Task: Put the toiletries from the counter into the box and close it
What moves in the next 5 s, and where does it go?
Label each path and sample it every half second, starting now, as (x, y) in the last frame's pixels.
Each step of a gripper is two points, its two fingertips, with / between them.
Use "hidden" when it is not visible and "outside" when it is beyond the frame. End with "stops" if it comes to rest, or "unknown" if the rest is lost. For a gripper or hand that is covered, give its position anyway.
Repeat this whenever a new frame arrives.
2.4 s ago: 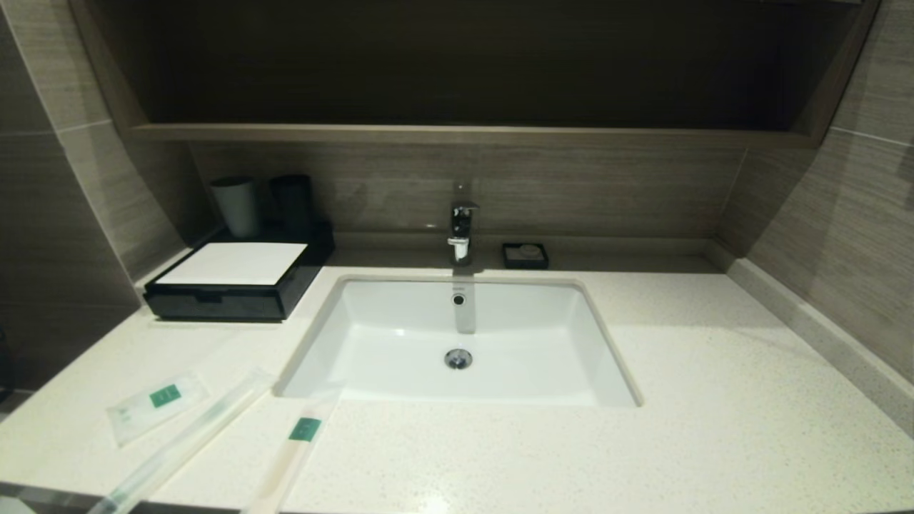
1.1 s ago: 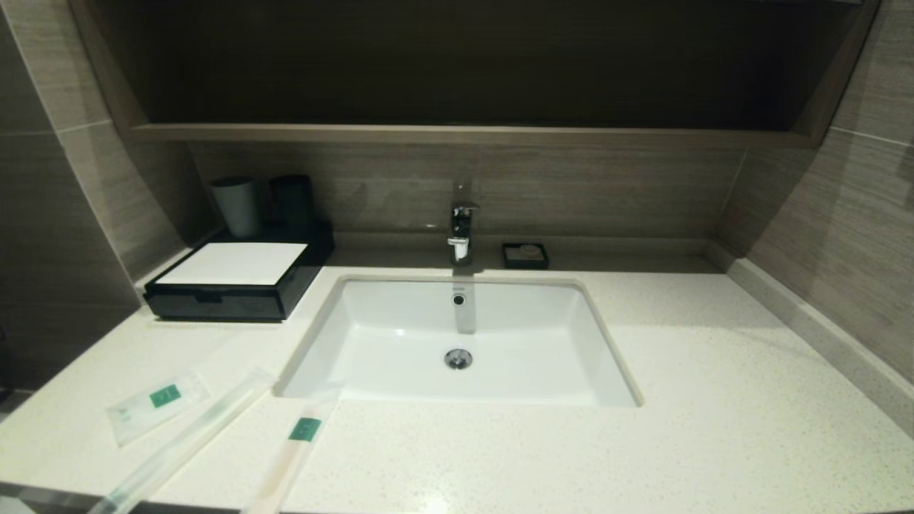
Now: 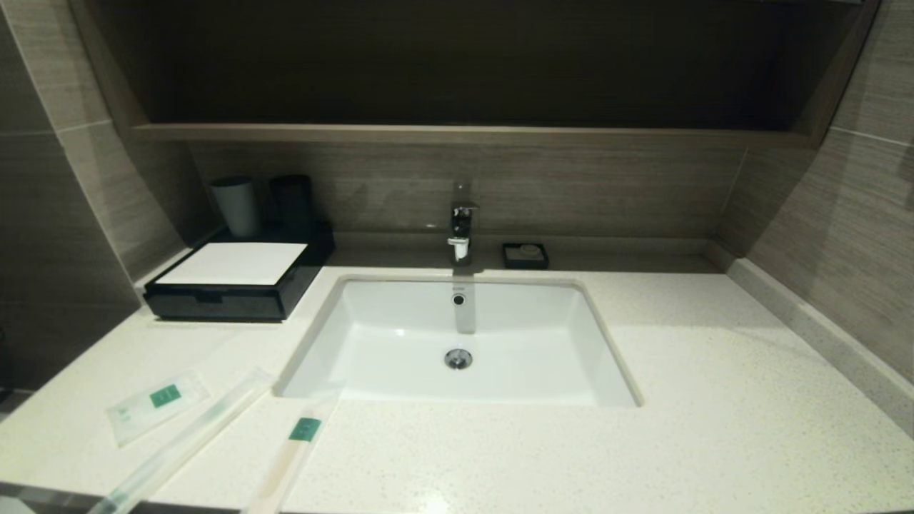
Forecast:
robot's left gripper: outside outside outside outside outside (28, 267)/(31, 268) (134, 239)/(137, 239) (168, 256)/(170, 256) (162, 275)/(165, 275) (171, 284)/(173, 284) (179, 280)/(181, 280)

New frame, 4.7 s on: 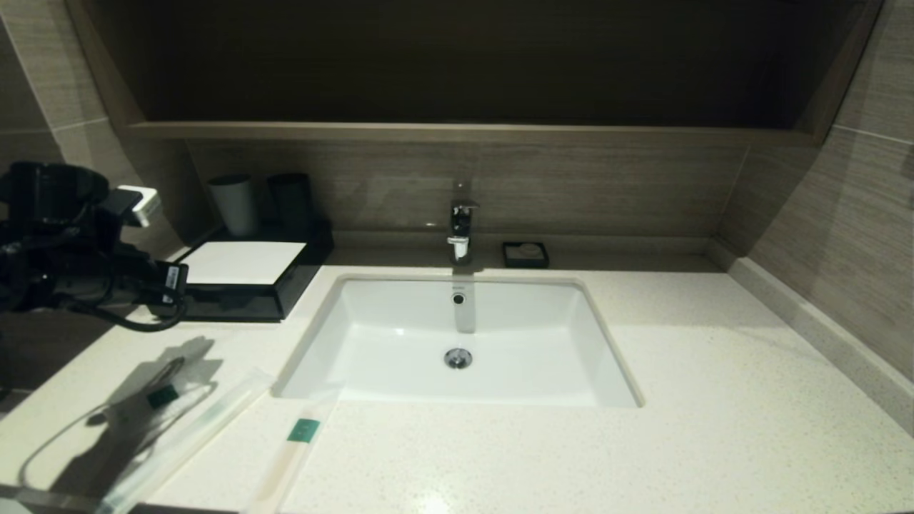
robot's left gripper: (174, 283)/(176, 283) (186, 284)/(188, 285) (194, 294)/(195, 294) (198, 294)/(200, 294) (201, 292)/(203, 292) (203, 295)/(205, 295) (205, 294)/(207, 294) (208, 302)/(210, 302) (207, 301)/(209, 302) stops

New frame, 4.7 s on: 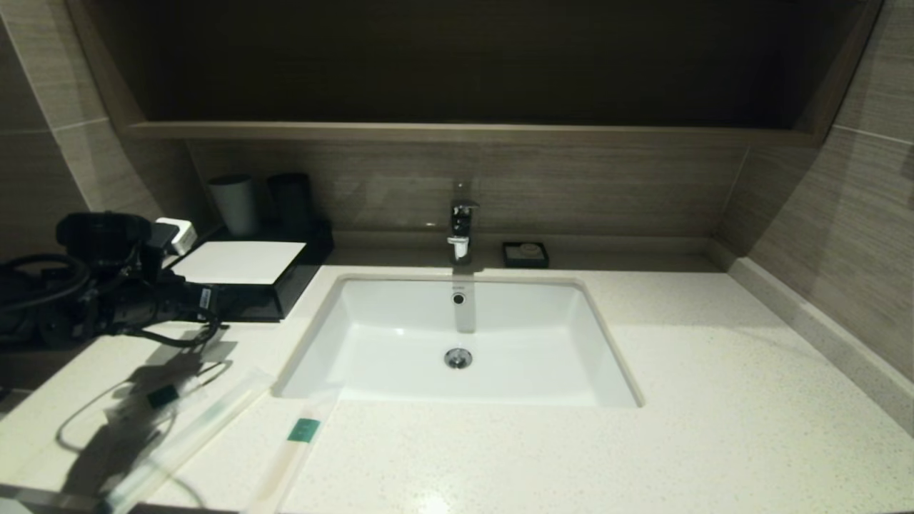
black toiletry box drawer: (230, 281) (230, 281) (230, 281) (230, 281) (230, 281) (230, 281) (229, 282) (228, 283) (226, 286) (219, 293) (213, 300)
robot's left gripper: (205, 296)/(206, 296) (205, 295)/(206, 295) (207, 297)/(208, 297) (209, 296)/(210, 296) (210, 294)/(212, 294) (210, 297)/(212, 297) (208, 299)/(209, 299) (207, 303)/(208, 303) (204, 308)/(206, 308) (200, 320)/(201, 320) (194, 326)/(196, 326)

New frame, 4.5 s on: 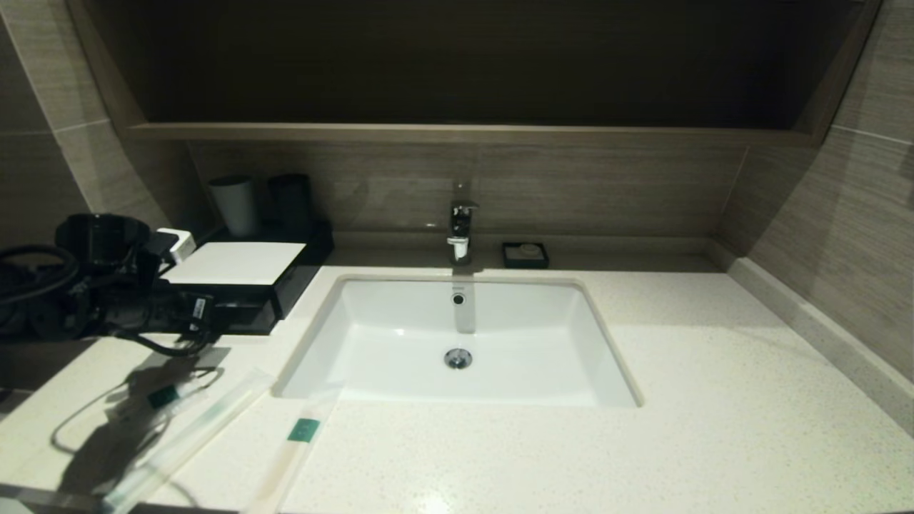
black toiletry box drawer: (220, 293) (214, 299) (207, 306) (201, 313) (201, 313) (201, 313) (201, 313) (201, 313) (196, 319) (190, 326) (190, 326)
robot's left gripper: (200, 320)/(202, 320) (194, 326)/(196, 326) (187, 320)/(189, 320) (185, 307)/(187, 307) (189, 313)/(190, 313) (189, 318)/(190, 318) (190, 323)/(191, 323) (188, 328)/(189, 328) (178, 340)/(180, 340) (169, 345)/(170, 346) (163, 332)/(165, 332)

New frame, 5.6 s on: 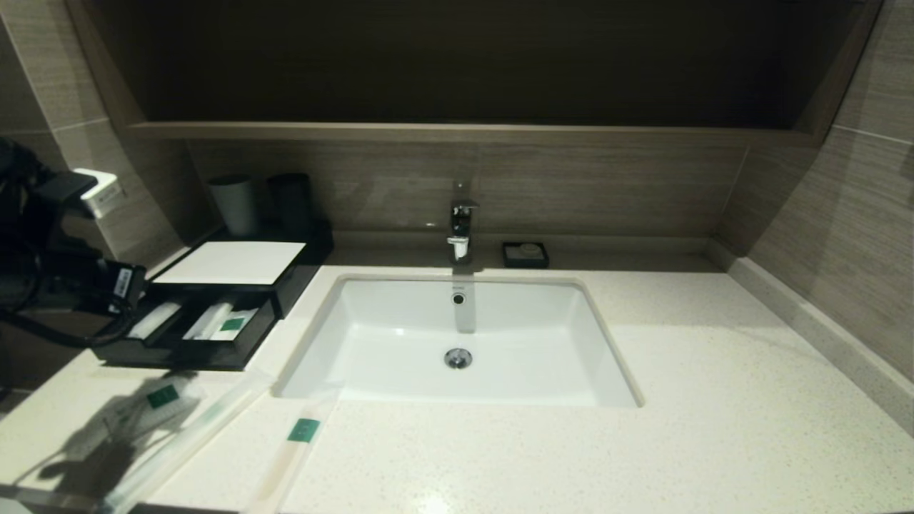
robot's left gripper: (141, 287)/(143, 287) (152, 310)/(154, 310) (94, 402)/(96, 403) outside outside (64, 470)/(129, 508) (84, 352)/(173, 368) (157, 343)/(247, 358) (131, 413)/(231, 443) (110, 494)/outside outside

